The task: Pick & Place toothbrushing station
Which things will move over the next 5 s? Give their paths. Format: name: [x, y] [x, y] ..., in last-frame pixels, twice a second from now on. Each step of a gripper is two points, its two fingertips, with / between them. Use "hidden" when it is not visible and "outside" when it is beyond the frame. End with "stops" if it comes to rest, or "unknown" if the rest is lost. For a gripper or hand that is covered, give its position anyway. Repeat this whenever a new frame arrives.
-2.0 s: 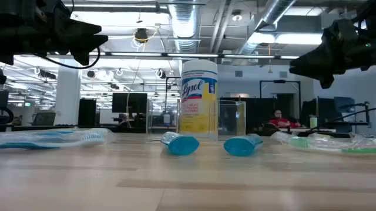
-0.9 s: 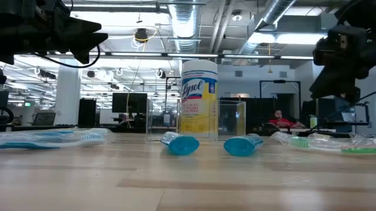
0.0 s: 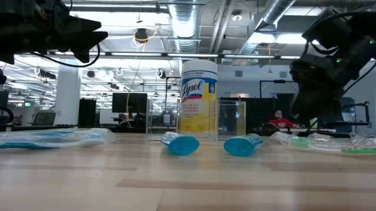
wrapped white and purple toothbrush: [311, 140] [311, 140] [301, 138] [277, 111] [252, 81] [236, 59] [229, 60] [220, 72] [223, 88] [223, 94] [219, 102]
wrapped pink toothbrush: [350, 141] [350, 141] [361, 141] [365, 141] stops
robot's right gripper: [290, 116]/[295, 123] [285, 136]/[290, 141] [273, 134]/[273, 134] [242, 98]/[242, 98] [223, 62]/[223, 62] [218, 37]/[218, 37] [226, 31]/[226, 31] [213, 46]/[213, 46] [215, 61]/[215, 61] [215, 67]/[216, 68] [214, 65]/[217, 70]

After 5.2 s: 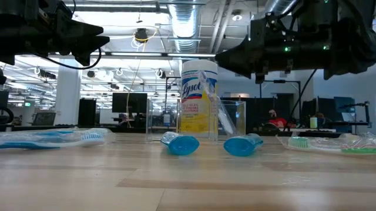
wrapped pink toothbrush: [365, 141] [365, 141] [365, 141] [365, 141] [365, 141] [365, 141] [365, 141] [350, 135] [326, 127] [289, 114] [262, 86]
robot's right gripper: [215, 59]/[218, 64] [249, 76]/[251, 81] [304, 98]/[306, 102] [350, 116]/[355, 118] [357, 133]/[365, 132] [356, 146]/[363, 143] [359, 149]/[364, 146] [354, 147]/[354, 146] [294, 119]/[294, 119] [254, 97]/[254, 97] [242, 69]/[242, 69]

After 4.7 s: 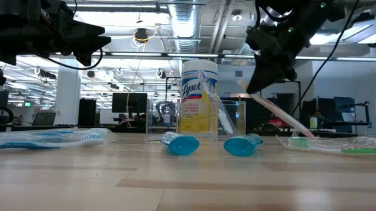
wrapped pink toothbrush: [277, 110] [252, 71] [234, 58] [234, 66] [235, 74] [234, 82] [231, 90] [228, 98] [227, 101] stops
robot's right gripper: [248, 93]/[248, 93] [234, 48]/[234, 48] [223, 35]/[223, 35] [224, 35]/[224, 35] [231, 46]/[231, 46] [224, 62]/[224, 62] [223, 72]/[224, 73] [222, 73]/[226, 77] [235, 65]/[239, 69] [271, 93]/[275, 97] [315, 114]/[319, 117]

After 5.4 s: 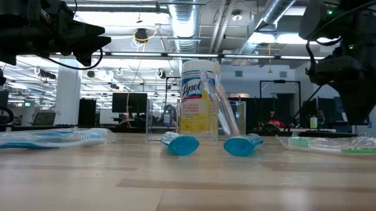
wrapped green toothbrush: [369, 143] [369, 143] [369, 143] [369, 143] [370, 141] [336, 126] [301, 111] [268, 91] [238, 54] [217, 28] [211, 18]
robot's left gripper: [111, 39]/[105, 32] [111, 40]/[105, 32] [111, 39]/[105, 31] [111, 40]/[105, 31] [111, 40]/[105, 31] [111, 40]/[105, 31] [111, 40]/[105, 31] [110, 38]/[105, 29] [114, 32]/[109, 21] [131, 31]/[127, 21] [170, 20]/[168, 10]
robot's right gripper: [351, 123]/[357, 125] [374, 129]/outside outside outside outside outside [333, 127]/[333, 127] [303, 94]/[303, 94] [268, 66]/[268, 66] [241, 44]/[241, 44] [237, 39]/[237, 39]

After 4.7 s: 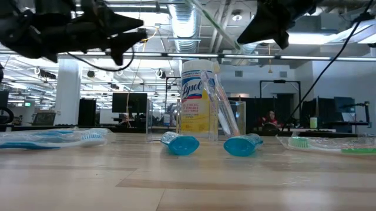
wrapped green toothbrush: [211, 21] [211, 18] [211, 18] [210, 14] [210, 14] [210, 18] [204, 31] [187, 49] [170, 56] [160, 73] [158, 93]
robot's left gripper: [147, 32]/[144, 22] [183, 13]/[182, 3] [195, 4]/outside [195, 8]/outside outside outside outside [179, 22]/[179, 21] [167, 31]/[167, 31] [162, 49]/[162, 49] [164, 71]/[165, 70]
robot's right gripper: [238, 42]/[238, 42] [237, 39]/[237, 39] [237, 39]/[237, 39] [235, 36]/[235, 36] [235, 36]/[235, 36] [236, 38]/[236, 38] [238, 42]/[238, 42] [234, 48]/[234, 48] [230, 61]/[230, 61] stops

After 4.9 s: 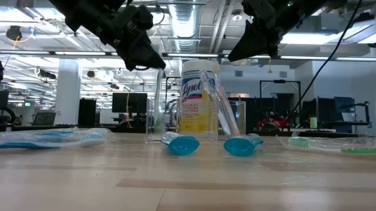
wrapped blue toothbrush: [52, 134] [52, 134] [52, 134] [52, 134] [52, 134] [52, 134] [52, 134] [50, 134] [49, 134] [47, 134] [55, 120]
robot's left gripper: [164, 68]/[165, 67] [165, 73]/[165, 71] [170, 68]/[173, 62] [177, 53]/[180, 45] [158, 35]/[159, 26] [112, 69]/[110, 62] [94, 103]/[91, 100] [85, 125]/[81, 125] [81, 133]/[77, 134] [79, 134]/[78, 134] [84, 124]/[84, 124]

